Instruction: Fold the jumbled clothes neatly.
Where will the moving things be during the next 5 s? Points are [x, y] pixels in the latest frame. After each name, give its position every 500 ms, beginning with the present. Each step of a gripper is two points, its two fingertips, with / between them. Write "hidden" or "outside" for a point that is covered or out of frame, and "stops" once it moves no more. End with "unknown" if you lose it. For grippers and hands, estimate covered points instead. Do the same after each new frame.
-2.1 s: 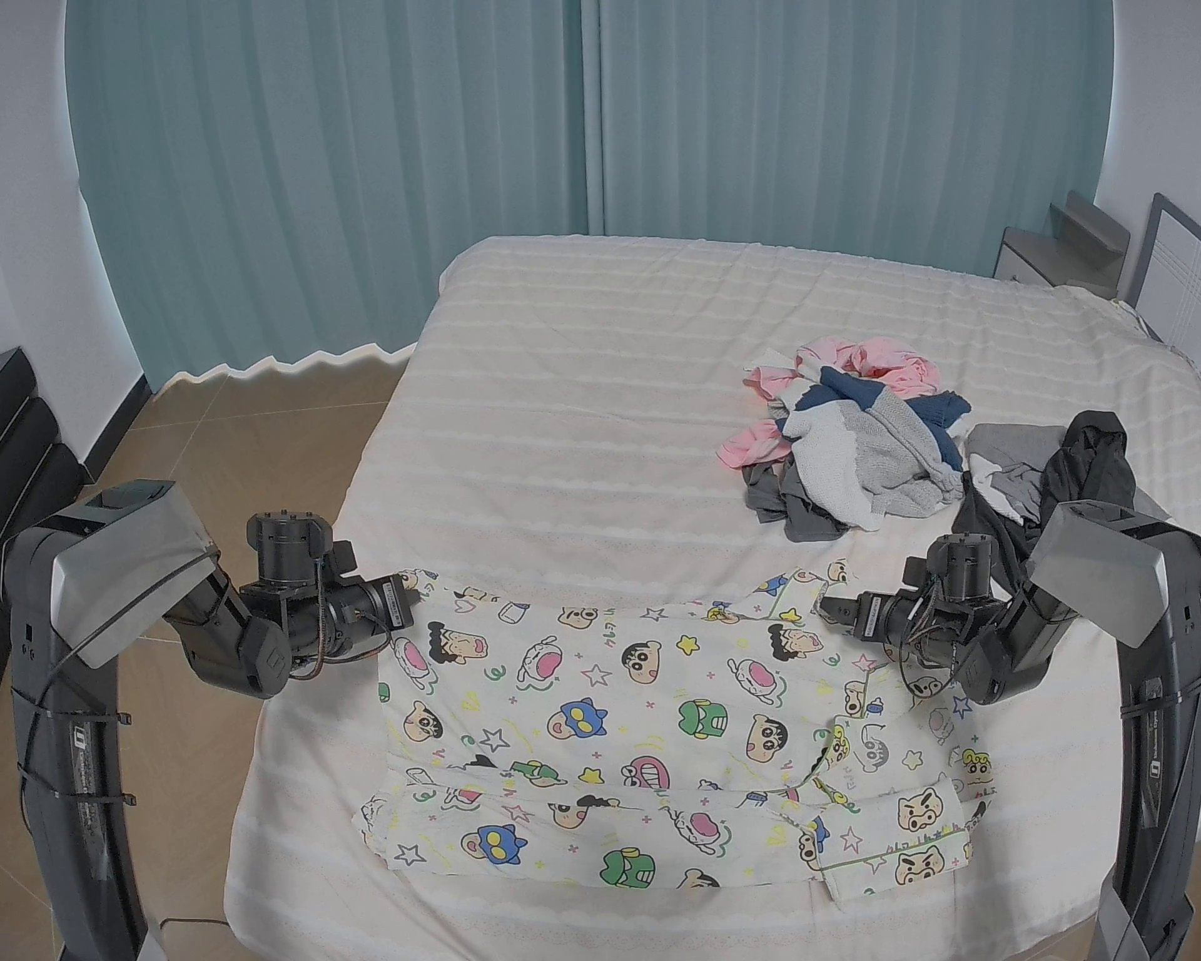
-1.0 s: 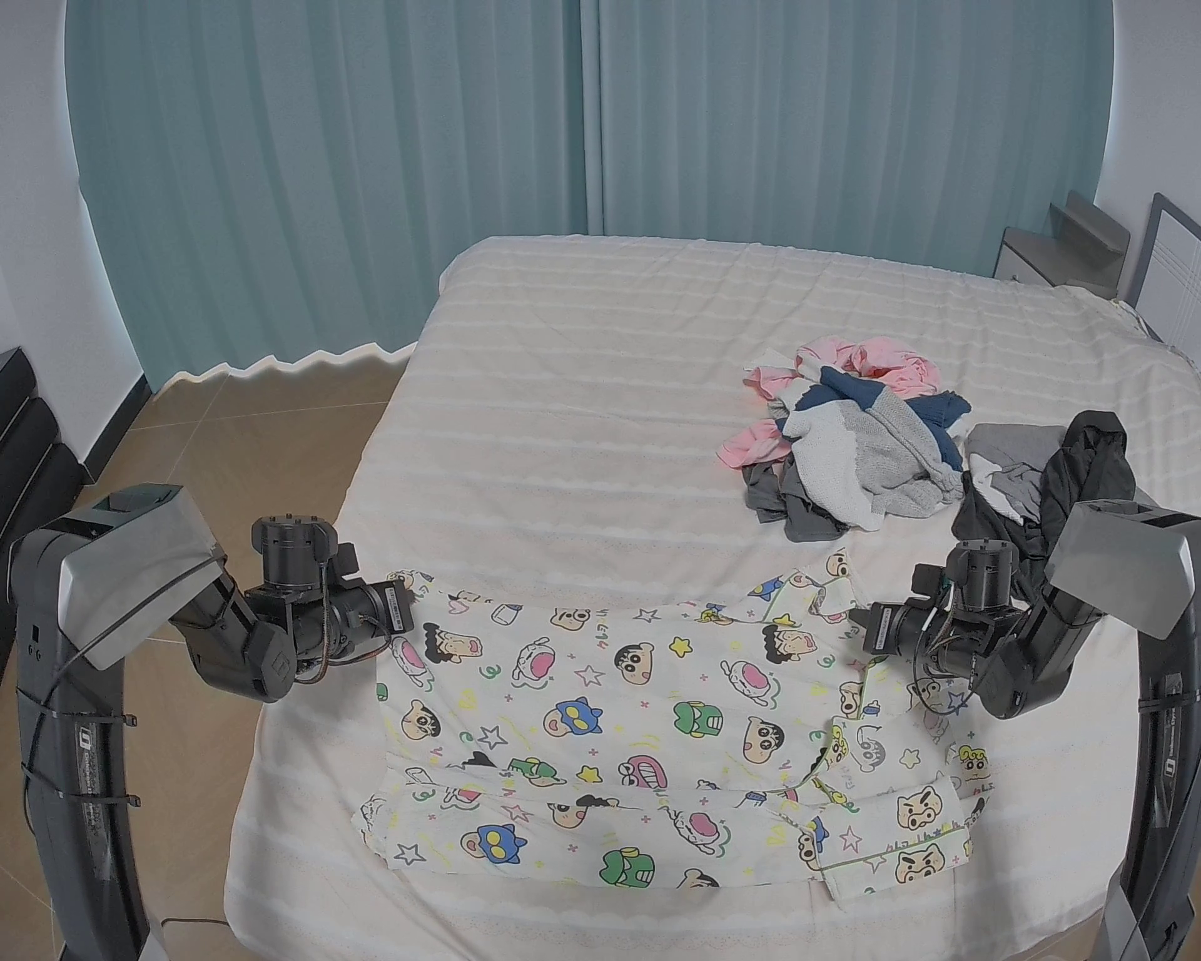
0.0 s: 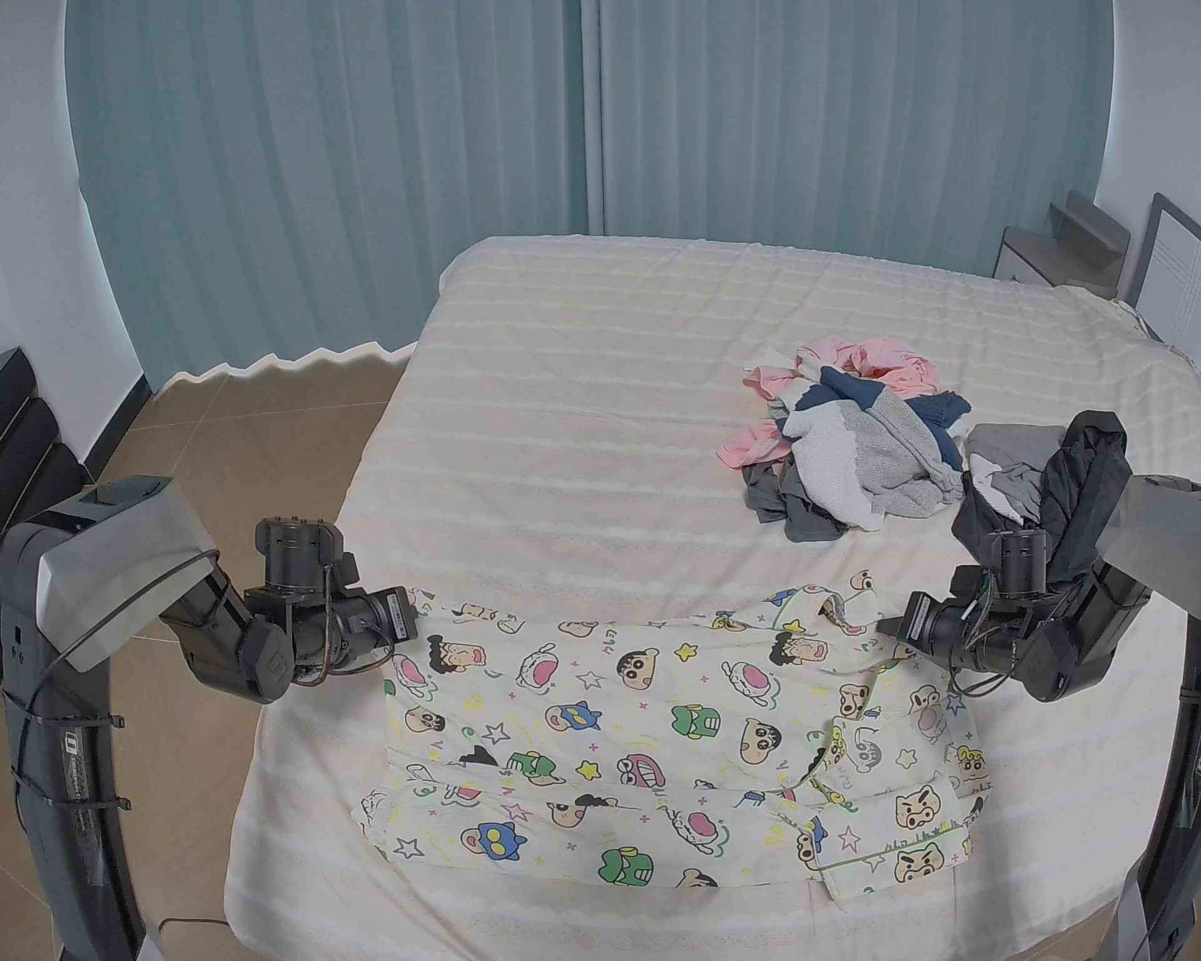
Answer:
white cartoon-print pajama top: [677, 741] [677, 741] [676, 737] [676, 737] [677, 755] [679, 773] [679, 786] stops
robot's left gripper: [407, 608]/[410, 607] [399, 602]/[401, 601] [377, 597]/[379, 595] [376, 578]/[378, 576] [373, 618]/[376, 617] [369, 673]/[372, 672] [368, 707]/[371, 707] [370, 716]/[373, 715] [339, 712]/[403, 702] [302, 690]/[354, 658] [300, 711]/[323, 657]
robot's right gripper: [879, 617]/[882, 619] [885, 622]/[887, 624] [901, 615]/[903, 618] [900, 597]/[902, 600] [910, 636]/[913, 638] [919, 692]/[922, 694] [924, 733]/[927, 734] [915, 751]/[918, 752] [889, 743]/[949, 756] [927, 697]/[984, 717] [870, 637]/[926, 667]

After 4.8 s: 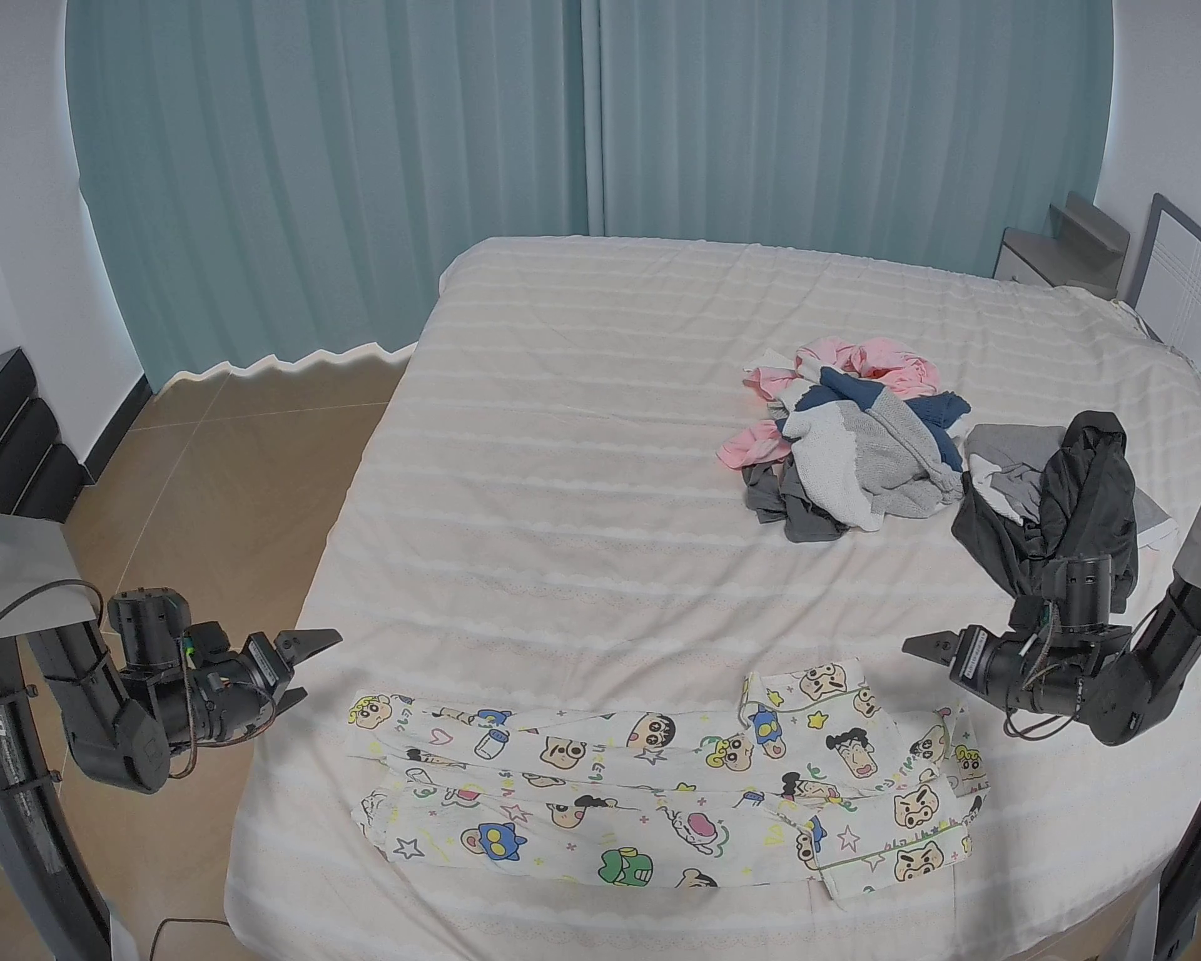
robot's left gripper: [298, 688]/[330, 636] [295, 728]/[315, 673] [292, 726]/[313, 680] [299, 750]/[320, 703] [300, 750]/[321, 704] [300, 751]/[321, 705] [299, 751]/[322, 707] [314, 750]/[356, 721] [335, 751]/[401, 747] [371, 741]/[442, 746] [376, 756]/[448, 765]
robot's right gripper: [906, 637]/[960, 669] [841, 654]/[899, 681] [818, 664]/[877, 687] [846, 683]/[849, 684] [864, 684]/[867, 685] [885, 702]/[887, 703] [890, 711]/[897, 713] [911, 663]/[967, 691] [1002, 625]/[1051, 659] [1018, 649]/[1064, 675] [1016, 597]/[1060, 625]

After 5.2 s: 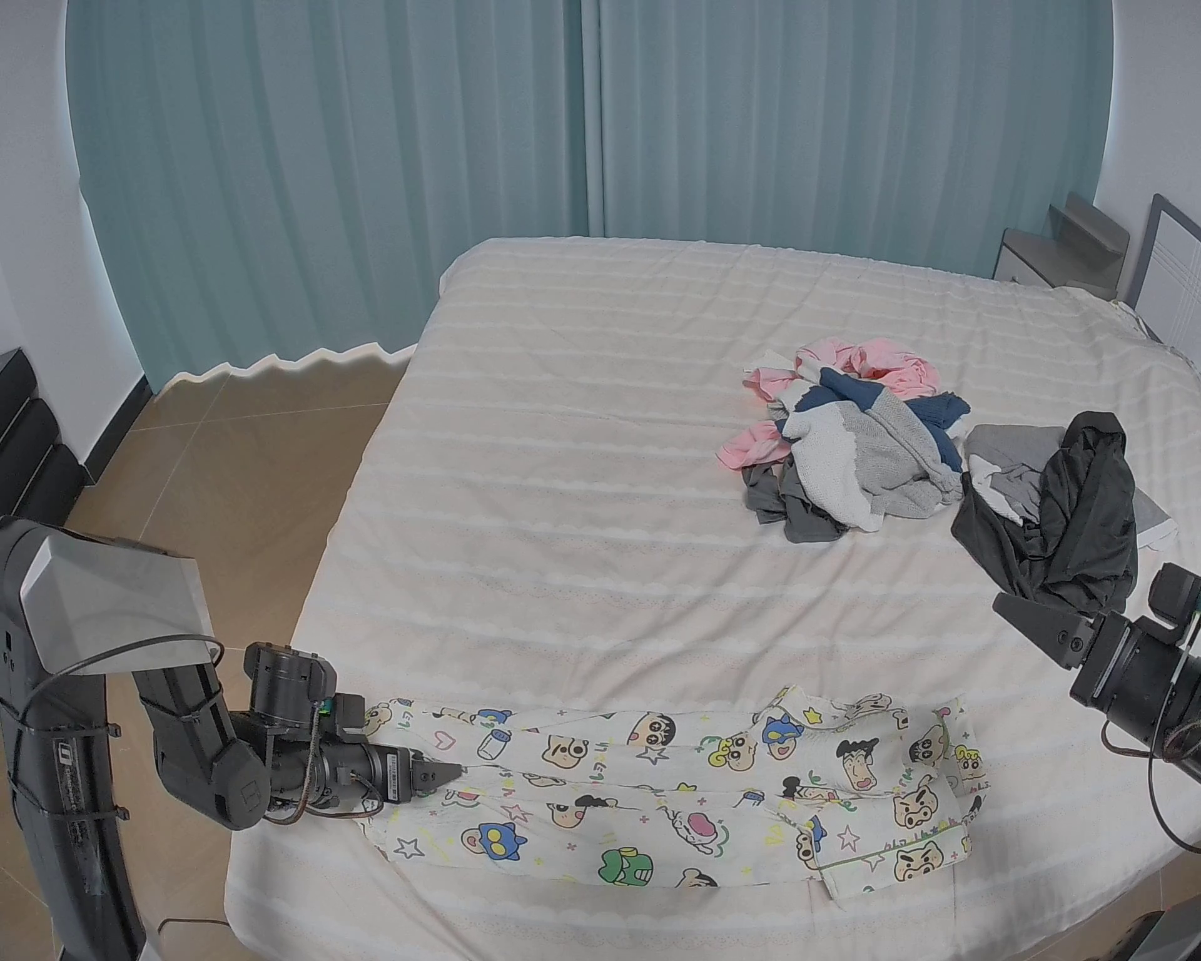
white cartoon-print pajama top: [677, 790] [681, 790] [670, 792] [632, 789] [587, 784] [517, 767] [494, 758] [523, 762] [565, 767] [586, 771] [588, 774]
robot's left gripper: [382, 756]/[454, 765] [416, 770]/[421, 770] [380, 765]/[385, 765] [331, 743]/[335, 743] [278, 720]/[281, 720] [203, 655]/[206, 653] [199, 622]/[202, 621] [336, 661]/[341, 660] [571, 690]/[577, 689] [643, 709]/[649, 708] [612, 662]/[713, 632]
robot's right gripper: [1004, 588]/[1049, 615] [1011, 597]/[1052, 620] [1001, 600]/[1045, 626] [995, 604]/[1041, 629] [992, 608]/[1038, 633] [992, 609]/[1038, 634] [995, 606]/[1040, 631] [995, 605]/[1040, 631] [994, 605]/[1039, 630] stops

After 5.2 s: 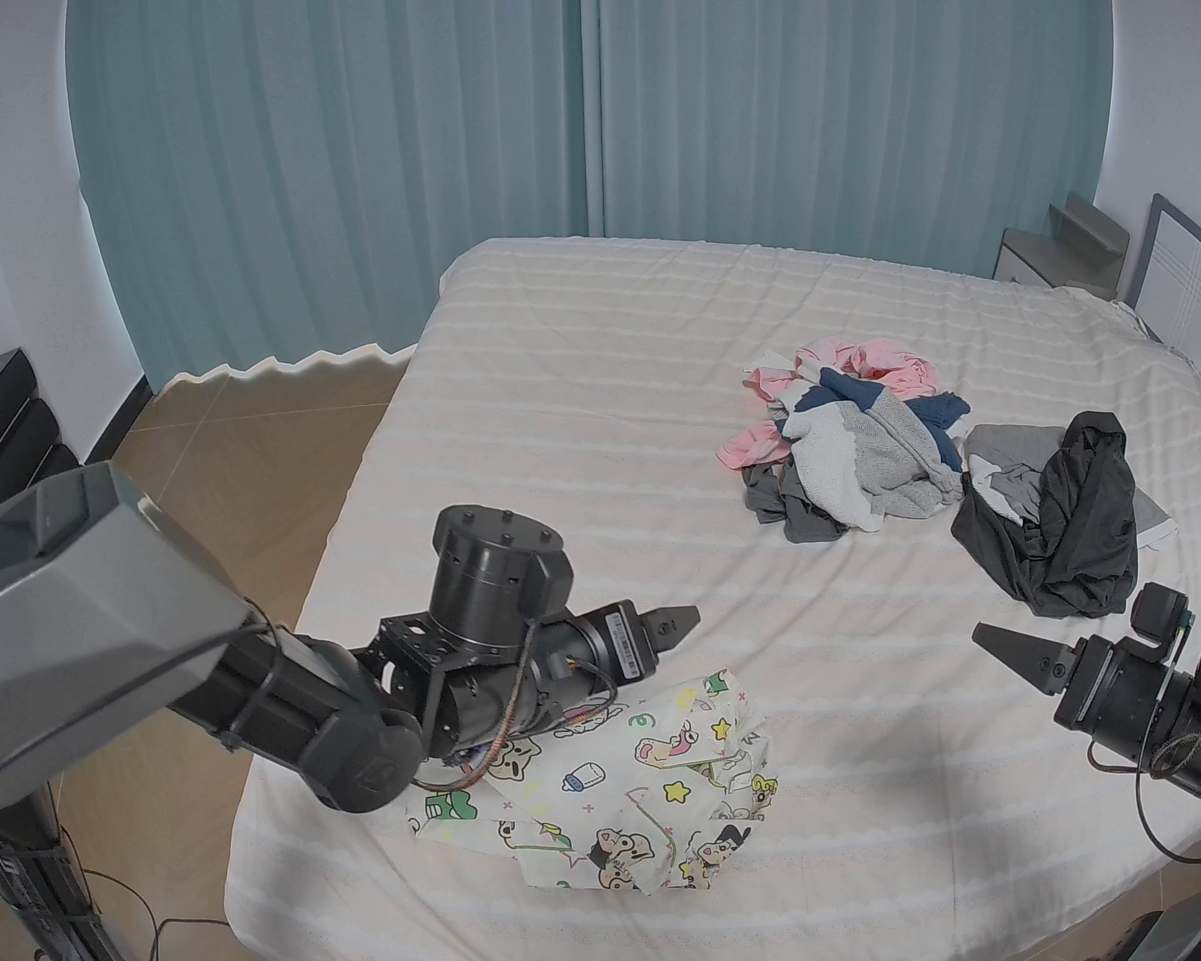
robot's left gripper: [588, 643]/[686, 608] [399, 662]/[467, 608] [313, 744]/[344, 689] [316, 785]/[347, 729] [310, 777]/[340, 721] stops
robot's right gripper: [983, 619]/[1029, 640] [861, 623]/[919, 656] [652, 710]/[732, 736] [594, 735]/[675, 756] [569, 746]/[651, 764] [600, 769]/[604, 770] [636, 764]/[639, 764] [678, 721]/[681, 722] [626, 763]/[692, 779] [567, 758]/[649, 776] [554, 765]/[601, 774]

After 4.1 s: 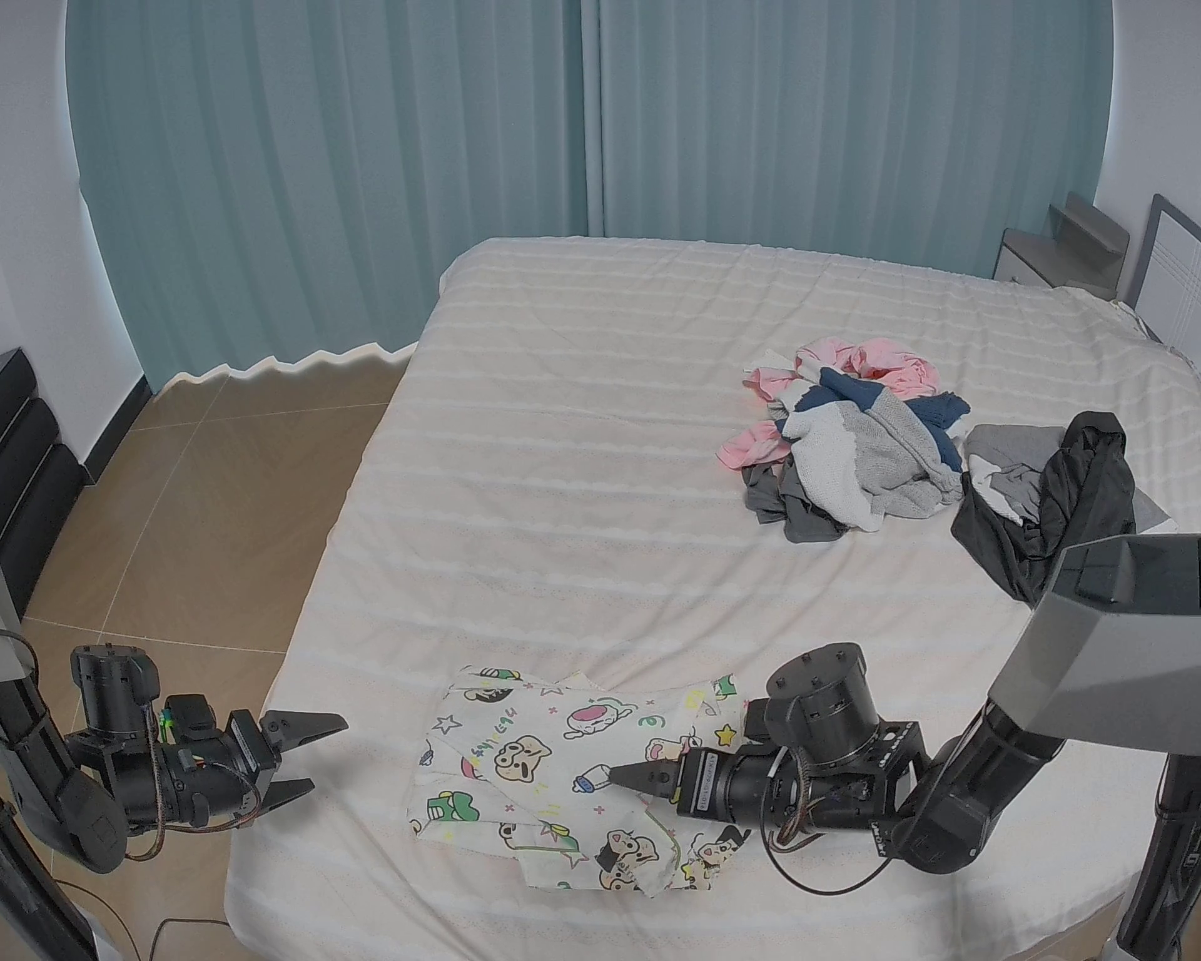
robot's left gripper: [307, 780]/[337, 723] [307, 779]/[337, 722] [305, 780]/[336, 724] [301, 777]/[331, 721] [301, 778]/[331, 722] [301, 779]/[331, 723] [301, 779]/[331, 723] [301, 779]/[331, 723] [325, 752]/[368, 704] [372, 735]/[433, 715] [418, 749]/[479, 736]
robot's right gripper: [611, 765]/[692, 783] [557, 758]/[639, 776] [574, 770]/[590, 773] [606, 740]/[610, 741] [664, 717]/[667, 719] [657, 695]/[714, 720] [638, 677]/[705, 716] [672, 707]/[676, 709] [698, 725]/[706, 729] [704, 736]/[779, 755] [698, 727]/[769, 744]

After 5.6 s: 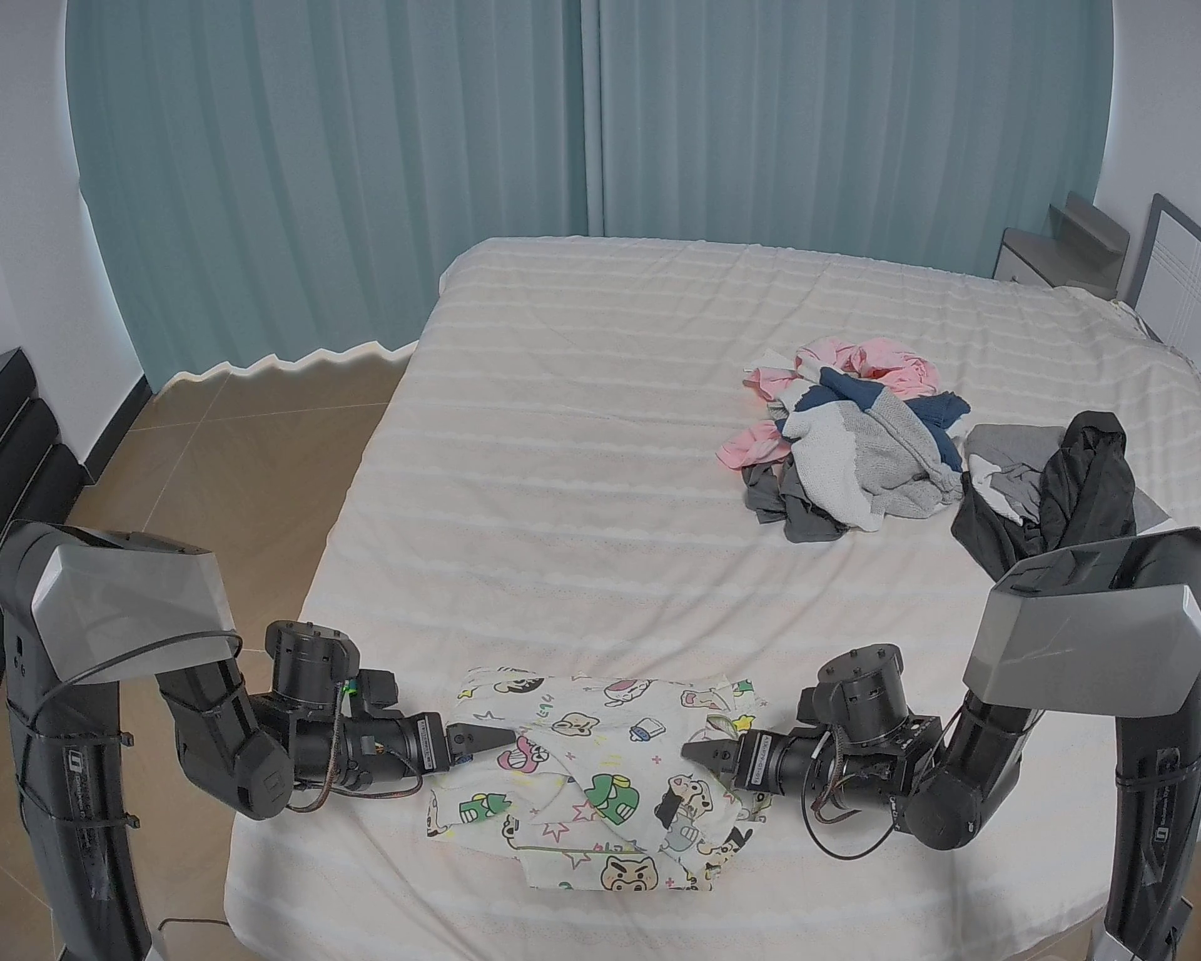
white cartoon-print pajama top: [600, 773] [601, 772] [602, 770] [614, 760] [631, 752] [640, 752] [667, 765] [679, 773] [677, 792] [685, 808] [689, 815]
robot's left gripper: [448, 747]/[507, 732] [467, 748]/[530, 736] [505, 750]/[509, 749] [515, 730]/[519, 729] [544, 721]/[548, 720] [548, 721]/[551, 720] [574, 740]/[578, 740] [582, 750]/[586, 750] [577, 770]/[582, 769] [527, 790]/[607, 779] [422, 754]/[497, 736]
robot's right gripper: [685, 739]/[757, 754] [643, 749]/[719, 757] [676, 741]/[681, 742] [694, 715]/[700, 716] [714, 706]/[719, 708] [722, 702]/[727, 704] [750, 707]/[755, 709] [764, 717]/[769, 719] [767, 733]/[772, 735] [748, 747]/[818, 768] [861, 708]/[926, 731]

